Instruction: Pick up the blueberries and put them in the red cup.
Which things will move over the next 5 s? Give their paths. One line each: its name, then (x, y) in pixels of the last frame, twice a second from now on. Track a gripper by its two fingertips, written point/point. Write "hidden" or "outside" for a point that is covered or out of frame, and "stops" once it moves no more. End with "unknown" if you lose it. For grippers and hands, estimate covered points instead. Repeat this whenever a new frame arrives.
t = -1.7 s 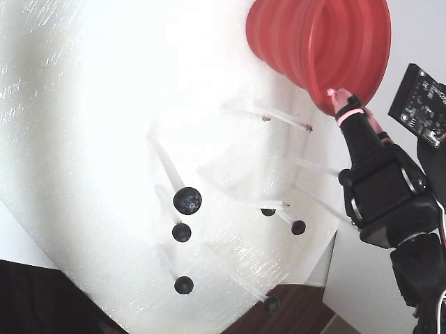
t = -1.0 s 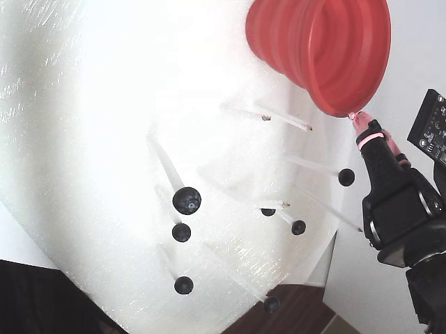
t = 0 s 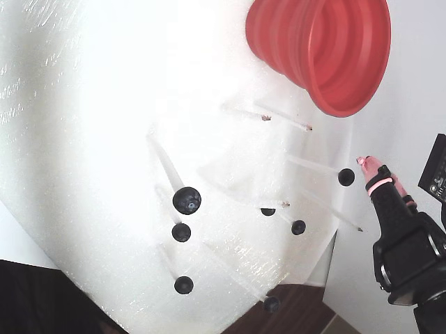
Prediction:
black gripper with pink fingertips: (367, 161)/(387, 175) (370, 179)/(389, 192) (371, 193)/(389, 205) (361, 196)/(380, 208) (347, 196)/(369, 209) (336, 189)/(361, 204) (335, 179)/(360, 196) (332, 171)/(357, 189) (334, 165)/(358, 183) (332, 163)/(355, 181) (334, 162)/(355, 180)

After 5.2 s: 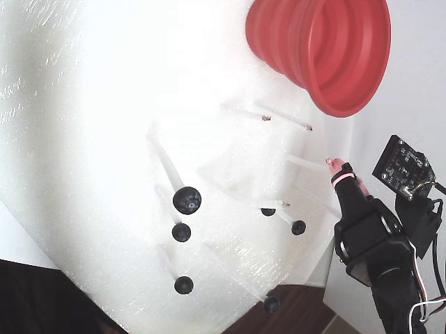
black gripper with pink fingertips: (335, 162)/(355, 179) (337, 165)/(355, 180) (340, 162)/(358, 176) (343, 159)/(362, 173) (353, 146)/(372, 162) (352, 127)/(373, 145) (352, 107)/(373, 128) (353, 85)/(374, 108) (349, 74)/(371, 99) (350, 74)/(372, 101) (353, 84)/(380, 112)

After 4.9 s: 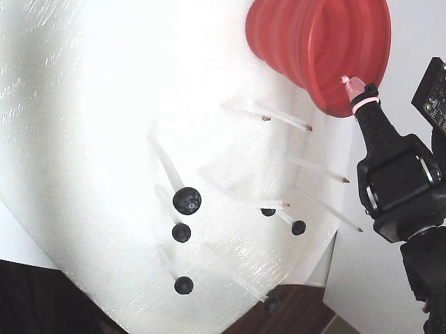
black gripper with pink fingertips: (353, 81)/(378, 110) (356, 92)/(385, 122) (341, 111)/(370, 134) (330, 129)/(360, 147) (343, 145)/(373, 162) (337, 165)/(364, 178) (330, 185)/(355, 195) (322, 205)/(347, 213) (314, 226)/(338, 230) (298, 243)/(322, 246) (281, 252)/(307, 254)

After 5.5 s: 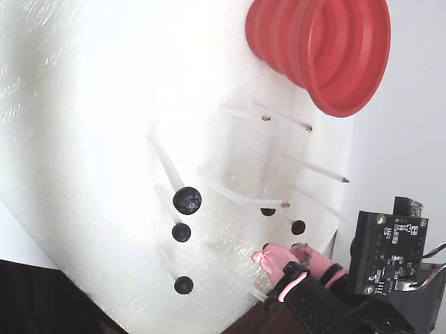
large blueberry: (187, 200) (187, 200) (187, 200) (187, 200) (187, 200) (187, 200) (190, 200) (195, 200) (200, 199) (207, 201) (216, 205)
black gripper with pink fingertips: (269, 250)/(299, 249) (238, 256)/(274, 252) (221, 253)/(262, 245) (203, 246)/(248, 237) (183, 238)/(228, 229) (167, 224)/(213, 217) (165, 212)/(209, 207) (170, 202)/(210, 198) (175, 192)/(212, 190) (182, 190)/(217, 188) (191, 193)/(226, 191)

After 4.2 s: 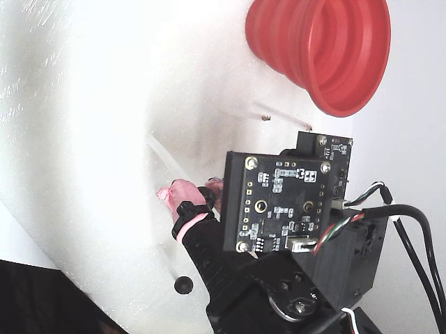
large blueberry: (202, 199) (211, 202) (219, 206) (233, 206) (268, 189) (291, 166) hidden hidden hidden hidden hidden
black gripper with pink fingertips: (177, 188)/(213, 186) (186, 191)/(221, 189) (195, 194)/(229, 192) (210, 194)/(243, 193) (249, 176)/(279, 180) (280, 150)/(306, 158) (309, 125)/(332, 138) (328, 106)/(350, 122) (342, 88)/(363, 106) (351, 78)/(371, 100) (352, 82)/(376, 107)

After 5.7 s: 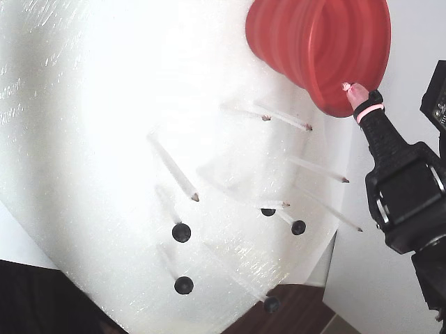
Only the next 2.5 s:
black gripper with pink fingertips: (354, 88)/(382, 118) (359, 111)/(387, 137) (365, 135)/(391, 156) (362, 164)/(390, 182) (361, 194)/(387, 208) (349, 222)/(374, 232)

